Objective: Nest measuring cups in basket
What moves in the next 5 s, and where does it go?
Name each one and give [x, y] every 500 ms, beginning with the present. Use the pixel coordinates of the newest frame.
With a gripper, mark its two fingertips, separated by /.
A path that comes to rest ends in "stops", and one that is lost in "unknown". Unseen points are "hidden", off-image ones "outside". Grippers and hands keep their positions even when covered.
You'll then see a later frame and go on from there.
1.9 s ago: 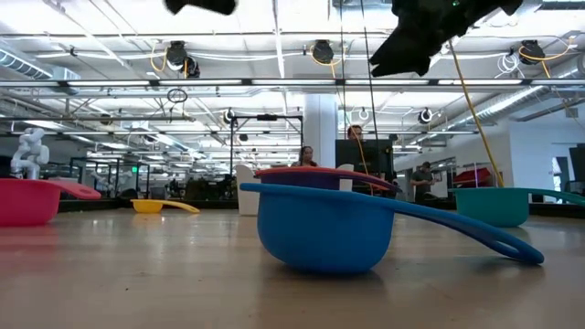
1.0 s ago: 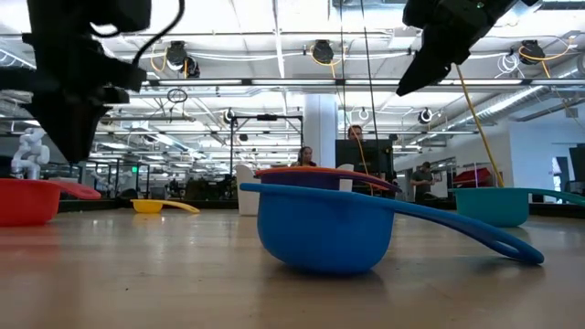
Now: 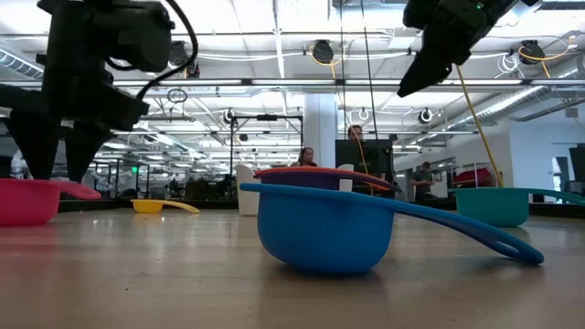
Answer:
pink measuring cup: [29, 200] [52, 182] [165, 107] [270, 90] [296, 141] [300, 166] [305, 181] [306, 187] stops
robot's left gripper: [74, 186]/[43, 188] [59, 196]/[57, 196] [192, 90]/[192, 90] [278, 95]/[278, 95] [287, 154]/[287, 154] [287, 159]/[287, 156] [251, 45]/[248, 36] [219, 8]/outside [198, 34]/[194, 23] [200, 31]/[196, 21] [200, 29]/[195, 19]
robot's right gripper: [402, 85]/[400, 93] [400, 83]/[398, 92] [384, 67]/[383, 77] [380, 63]/[380, 73] [381, 64]/[380, 74] [381, 64]/[380, 74] [363, 82]/[360, 96] [332, 91]/[332, 107] [337, 121]/[337, 141] [341, 169]/[342, 184] [345, 164]/[348, 186]

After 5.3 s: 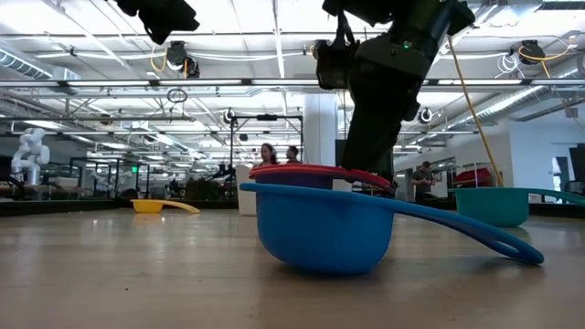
teal measuring cup: [502, 205] [502, 205] [502, 205] [502, 205] [502, 205] [502, 205] [502, 205] [502, 205] [502, 205] [482, 191] [387, 80]
robot's right gripper: [343, 169]/[348, 182] [346, 207]/[355, 209] [350, 210]/[356, 207] [355, 210]/[353, 207] [358, 211]/[354, 209] [392, 151]/[378, 168] [482, 137]/[463, 148] [567, 189]/[540, 194] [574, 220]/[547, 219] [553, 212]/[543, 213] [417, 103]/[414, 112]

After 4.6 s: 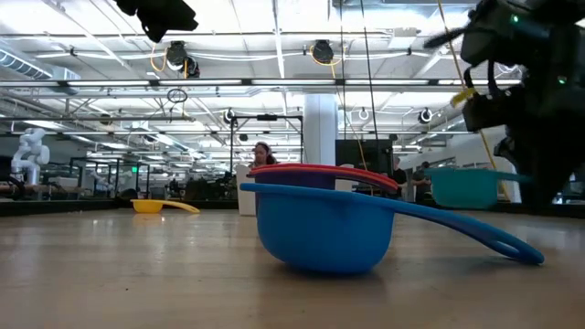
teal measuring cup: [475, 186] [365, 54] [296, 58] [304, 108] [304, 109] [305, 123] [307, 180] stops
robot's left gripper: [198, 27]/[194, 18] [202, 20]/[198, 10] [202, 21]/[198, 11] [200, 24]/[196, 14] [200, 24]/[196, 14] [200, 24]/[196, 14] [198, 27]/[195, 17] [113, 74]/[102, 64] outside outside outside
robot's right gripper: [541, 203]/[532, 204] [396, 82]/[393, 92] [335, 96]/[331, 105] [352, 141]/[349, 148] [353, 141]/[349, 148] [354, 140]/[350, 148] [357, 137]/[352, 149] [358, 130]/[354, 137] [361, 117]/[358, 126] stops

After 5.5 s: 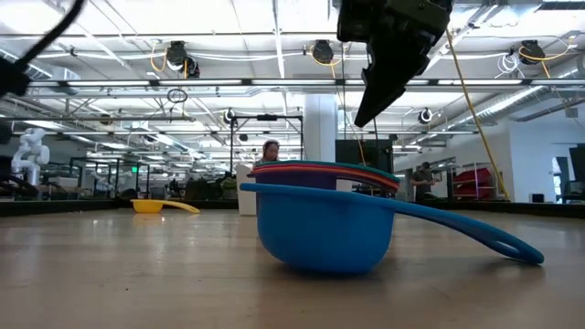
lime green measuring cup: hidden [199, 65] [259, 88] [301, 116] [307, 151] [310, 176] stops
robot's left gripper: outside [156, 108]/[155, 107] [282, 87]/[282, 86] [290, 143]/[291, 142] [286, 157]/[291, 146] [257, 47]/[254, 25] outside [193, 9]/outside [196, 12]/outside [196, 15]/outside [196, 18]/[192, 2]
robot's right gripper: [362, 117]/[359, 126] [360, 119]/[361, 124] [376, 33]/[379, 44] [389, 54]/[392, 63] [389, 56]/[392, 66] [380, 32]/[378, 51] outside outside/[317, 3] outside/[314, 23] [424, 141]/[391, 168] [459, 177]/[392, 193]

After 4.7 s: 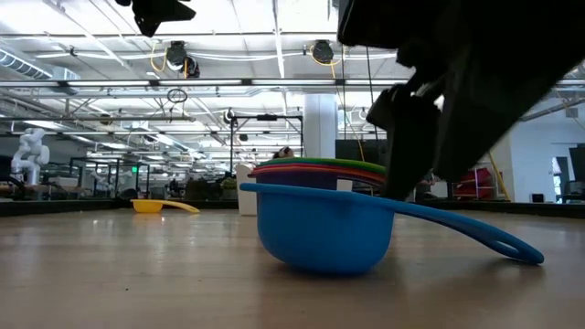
blue measuring cup: [347, 228] [350, 241] [349, 251] [347, 253] [346, 253] [347, 245] [324, 236] [274, 2] hidden hidden [250, 1]
robot's left gripper: [196, 16]/outside [197, 20]/[193, 4] [197, 20]/[193, 4] [197, 19]/[193, 4] [194, 17]/outside [190, 21]/[185, 5] [190, 21]/[185, 5] [198, 15]/outside outside outside outside
robot's right gripper: [436, 171]/[390, 195] [460, 233]/[394, 225] [455, 261]/[393, 241] [360, 148]/[313, 178] [318, 119]/[275, 170] [326, 269]/[278, 250] [287, 268]/[269, 252] outside outside outside outside

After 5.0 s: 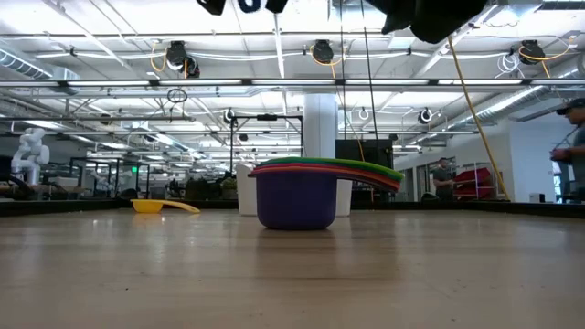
blue measuring cup: [250, 1] hidden hidden [283, 2] [283, 7] [284, 7] [275, 74] [265, 141] [258, 196] [260, 203] [262, 208]
robot's left gripper: outside outside outside outside [279, 10]/[279, 10] [278, 11]/[279, 11] [267, 29]/[272, 22] [192, 35]/[194, 27] [189, 30]/[190, 22] [207, 100]/[205, 97] [250, 159]/[237, 167]
robot's right gripper: outside outside outside [259, 21]/[285, 30] [259, 33]/[286, 39] [267, 35]/[282, 38] [274, 33]/[286, 34] [286, 29]/[288, 32] [316, 60]/[316, 61] [315, 79]/[315, 80] [317, 85]/[320, 92]

